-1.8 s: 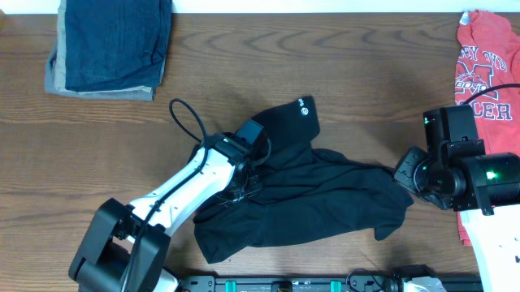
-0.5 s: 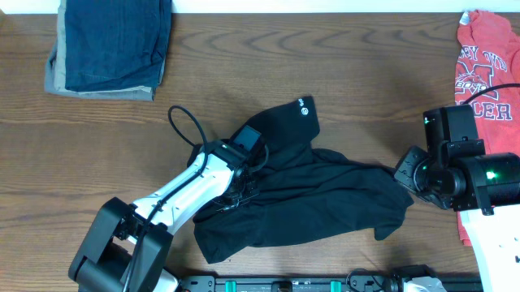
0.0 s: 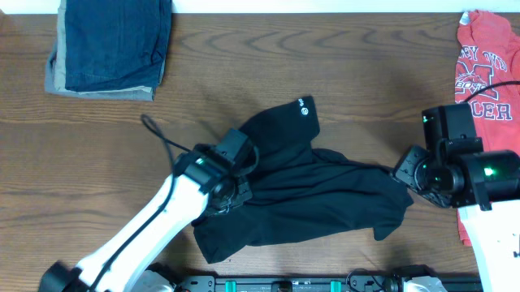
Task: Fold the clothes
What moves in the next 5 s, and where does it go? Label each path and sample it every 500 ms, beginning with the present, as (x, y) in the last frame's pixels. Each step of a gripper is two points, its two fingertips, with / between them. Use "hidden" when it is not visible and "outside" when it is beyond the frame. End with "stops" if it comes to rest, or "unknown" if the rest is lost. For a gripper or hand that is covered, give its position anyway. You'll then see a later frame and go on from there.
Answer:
black t-shirt: (292, 186) (285, 186) (284, 186) (284, 186) (284, 187) (283, 186) (282, 185) (271, 182) (262, 179) stops
robot's left gripper: (237, 201)/(238, 201) (213, 208)/(214, 208) (204, 205)/(205, 205) (183, 205)/(186, 204) (195, 211)/(230, 202) (220, 206)/(223, 206) (215, 202)/(216, 202) (179, 201)/(180, 201) stops
robot's right gripper: (400, 169)/(425, 184) (383, 182)/(414, 200) (356, 215)/(385, 230) (356, 221)/(379, 234) (356, 219)/(376, 230) (356, 219)/(376, 230) (354, 217)/(377, 230) (349, 216)/(378, 232) (330, 218)/(353, 229) (325, 224)/(343, 232) (331, 226)/(336, 228)

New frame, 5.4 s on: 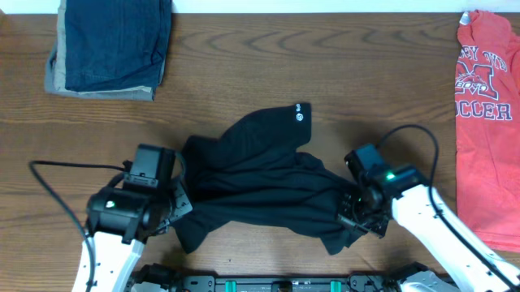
black t-shirt: (262, 178) (275, 176) (289, 174) (285, 159) (297, 98) (338, 94) (355, 92) (359, 94) stops
robot's left gripper: (173, 204)/(174, 204) (157, 188)/(160, 186) (140, 188)/(141, 188) (134, 120)/(135, 120) outside (146, 42)/(148, 42) (233, 123)/(240, 122) (301, 145)/(331, 148) (329, 157)/(357, 160) (359, 153)/(377, 155) (367, 162)/(368, 162)
robot's right gripper: (347, 227)/(347, 227) (386, 168)/(386, 168) (429, 150)/(429, 150) (441, 87)/(441, 87) outside (465, 46)/(465, 46) (413, 97)/(413, 97) (443, 99)/(444, 100) (443, 100)/(444, 100) stops

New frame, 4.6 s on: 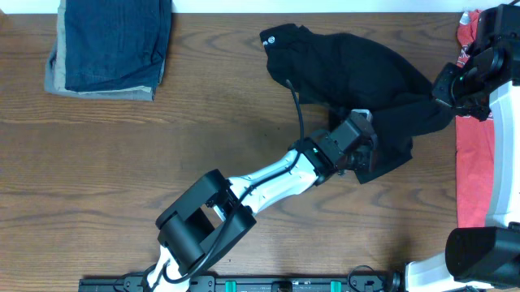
black t-shirt: (359, 94) (359, 94) (358, 94) (351, 101) (342, 111) (342, 111) (342, 111) (339, 111) (331, 110) (319, 119) (311, 143)
robot's left gripper: (368, 153)/(379, 155) (365, 165)/(365, 165) (356, 170)/(357, 170) (309, 167)/(310, 167) (238, 165)/(239, 165) (237, 161)/(274, 157) (244, 175)/(274, 176) (260, 180)/(261, 180) (223, 163)/(224, 163) (203, 174)/(204, 174) (191, 209)/(192, 208)
robot's right gripper: (443, 102)/(444, 103) (443, 104)/(444, 104) (443, 106)/(443, 106) (443, 109)/(443, 109) (443, 109)/(443, 109) (442, 110)/(443, 110) (442, 109)/(443, 110) (442, 110)/(443, 110) (442, 117)/(442, 117) (435, 149)/(435, 149) (416, 197)/(416, 197)

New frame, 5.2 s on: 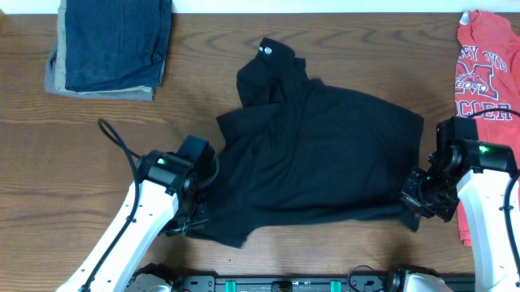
black t-shirt: (306, 151) (306, 164) (306, 164) (306, 164) (306, 164) (305, 164) (281, 160) (271, 159) (271, 159) (281, 158) (291, 157)
robot's left gripper: (181, 227)/(192, 224) (187, 202)/(220, 193) (236, 133)/(243, 133) (252, 132)/(257, 131) (247, 130)/(251, 129) (239, 136)/(240, 136) (192, 139)/(192, 139) (171, 142)/(186, 132) (165, 156)/(192, 140) (162, 160)/(194, 141) (175, 154)/(207, 136)
robot's right gripper: (408, 205)/(410, 207) (384, 183)/(420, 207) (382, 177)/(400, 189) (378, 178)/(396, 189) (373, 177)/(391, 187) (373, 177)/(391, 187) (374, 173)/(393, 183) (361, 163)/(368, 167) (355, 162)/(359, 164) (373, 158)/(373, 158) (406, 127)/(414, 133)

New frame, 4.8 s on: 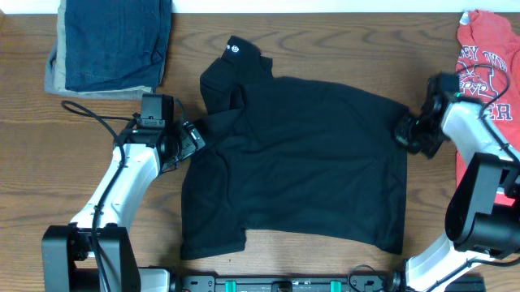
black t-shirt: (291, 157) (291, 157) (291, 156) (290, 156) (288, 155) (285, 154) (285, 154) (283, 154) (274, 154) (265, 154) (258, 153)
robot's left gripper: (163, 160)/(195, 140) (235, 122)/(245, 121) (249, 117)/(254, 117) (209, 117)/(214, 116) (168, 119)/(174, 116) (151, 108)/(156, 105) (190, 116)/(195, 114) (185, 118)/(190, 116) (161, 127)/(168, 123) (126, 135)/(159, 112) (123, 203)/(159, 176)
robot's right gripper: (400, 147)/(400, 147) (385, 114)/(406, 127) (333, 124)/(356, 130) (322, 130)/(345, 135) (324, 136)/(347, 141) (325, 135)/(350, 140) (325, 135)/(350, 140) (326, 139)/(350, 145) (326, 141)/(351, 146) (329, 143)/(356, 149) (347, 159)/(381, 167)

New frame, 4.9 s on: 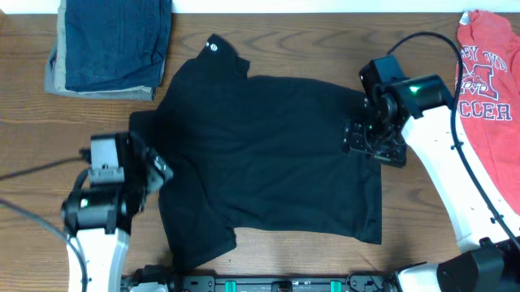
black t-shirt: (258, 153) (258, 153) (258, 153) (258, 153) (258, 153) (258, 153) (258, 153) (258, 153) (259, 153) (268, 154) (280, 153)
robot's left gripper: (121, 191)/(157, 164) (136, 220)/(172, 194) (148, 211)/(183, 189) (150, 209)/(184, 187) (150, 208)/(184, 186) (150, 208)/(185, 187) (150, 208)/(185, 187) (150, 208)/(185, 187) (150, 208)/(185, 187) (150, 208)/(185, 187) (163, 218)/(198, 198)
robot's right gripper: (345, 153)/(379, 162) (343, 188)/(384, 199) (336, 214)/(373, 226) (342, 237)/(377, 251) (338, 233)/(368, 251) (339, 215)/(368, 237) (352, 223)/(379, 250) (357, 225)/(380, 251) (365, 228)/(368, 231) (395, 215)/(395, 215) (416, 193)/(416, 194)

